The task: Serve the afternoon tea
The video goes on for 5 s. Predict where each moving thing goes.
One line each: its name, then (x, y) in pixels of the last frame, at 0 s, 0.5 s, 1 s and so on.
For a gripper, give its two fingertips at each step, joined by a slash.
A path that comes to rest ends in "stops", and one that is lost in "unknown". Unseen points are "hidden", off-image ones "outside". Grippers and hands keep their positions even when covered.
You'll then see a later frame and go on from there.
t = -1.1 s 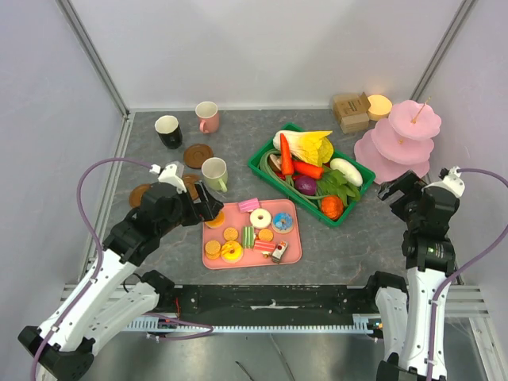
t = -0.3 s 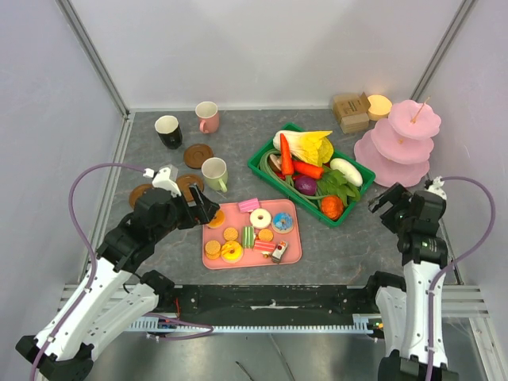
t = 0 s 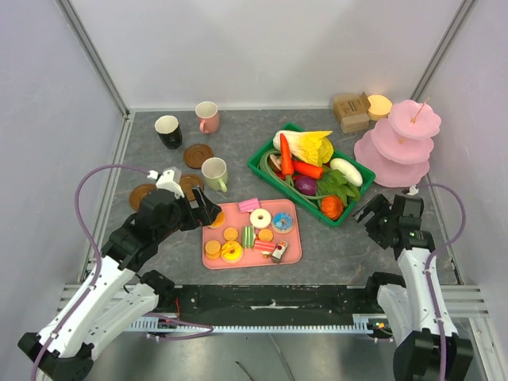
green crate of vegetables: (311, 173) (307, 167) (297, 155) (284, 142) (275, 131) (280, 122) stops
robot's left gripper: (196, 212)/(219, 208) (199, 213)/(221, 208) (199, 213)/(222, 208) (200, 211)/(223, 207) (201, 205)/(224, 200) (203, 202)/(226, 198) (203, 201)/(226, 197) (203, 207)/(225, 203) (199, 218)/(221, 212) (198, 225)/(221, 218) (198, 225)/(220, 218)
robot's right gripper: (351, 216)/(368, 233) (335, 208)/(343, 215) (329, 190)/(333, 193) (322, 171)/(325, 173) (322, 155)/(325, 155) (330, 134)/(333, 134) (328, 136)/(350, 137) (321, 161)/(347, 161) (311, 207)/(335, 207) (294, 224)/(320, 222) (301, 210)/(327, 212)

